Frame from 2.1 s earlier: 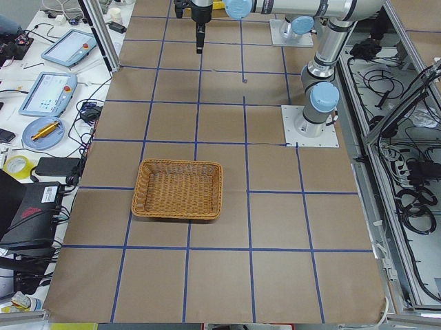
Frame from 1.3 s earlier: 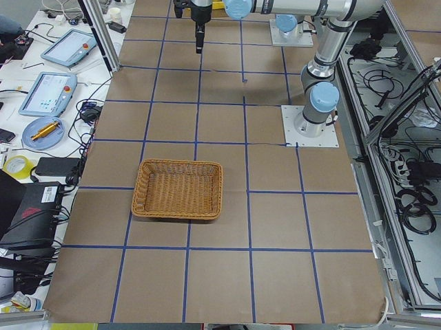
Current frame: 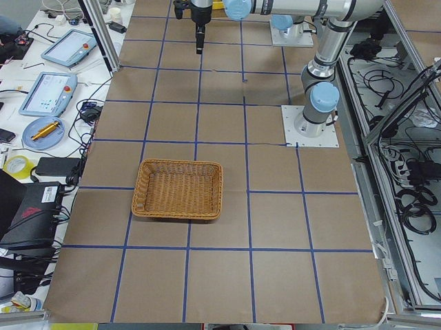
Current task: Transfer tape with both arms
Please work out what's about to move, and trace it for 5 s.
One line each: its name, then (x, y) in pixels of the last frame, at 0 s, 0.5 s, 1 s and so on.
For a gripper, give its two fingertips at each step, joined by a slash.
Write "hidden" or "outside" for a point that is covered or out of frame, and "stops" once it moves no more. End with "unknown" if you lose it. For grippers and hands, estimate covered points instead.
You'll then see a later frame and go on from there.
yellow tape roll: hidden hidden hidden hidden hidden hidden (189, 28) (203, 58) (214, 62) (226, 66) (230, 68)
robot's right gripper: outside outside outside outside outside outside (187, 27)/(189, 25) (209, 56)/(211, 54) (224, 65)/(225, 62) (230, 64)/(231, 61) (233, 64)/(234, 62)

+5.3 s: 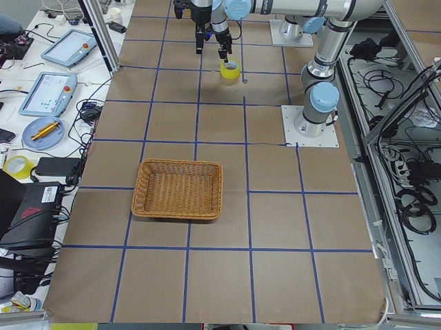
yellow tape roll: (230, 69) (230, 69) (230, 69) (230, 69) (230, 69) (230, 69) (223, 69) (216, 70) (209, 87) (201, 111) (193, 134)
robot's left gripper: (199, 55)/(199, 41) (199, 57)/(198, 44) (205, 67)/(205, 55) (219, 74)/(219, 62) (227, 76)/(228, 64) (229, 78)/(230, 69) (227, 77)/(228, 74) (216, 79)/(216, 76) (201, 82)/(201, 79) (193, 115)/(194, 112) (186, 159)/(187, 155)
robot's right gripper: (228, 64)/(231, 57) (208, 42)/(214, 32) outside outside outside outside stops

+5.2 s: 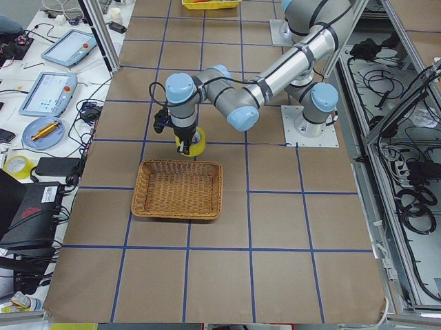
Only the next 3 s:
yellow tape roll: (191, 142) (185, 166) (181, 183) stops
robot's left gripper: (181, 173)/(183, 169) (178, 191)/(180, 186) (170, 184)/(174, 174) (168, 112)/(172, 99) (199, 58)/(199, 44) (213, 50)/(212, 36) (214, 49)/(213, 35)

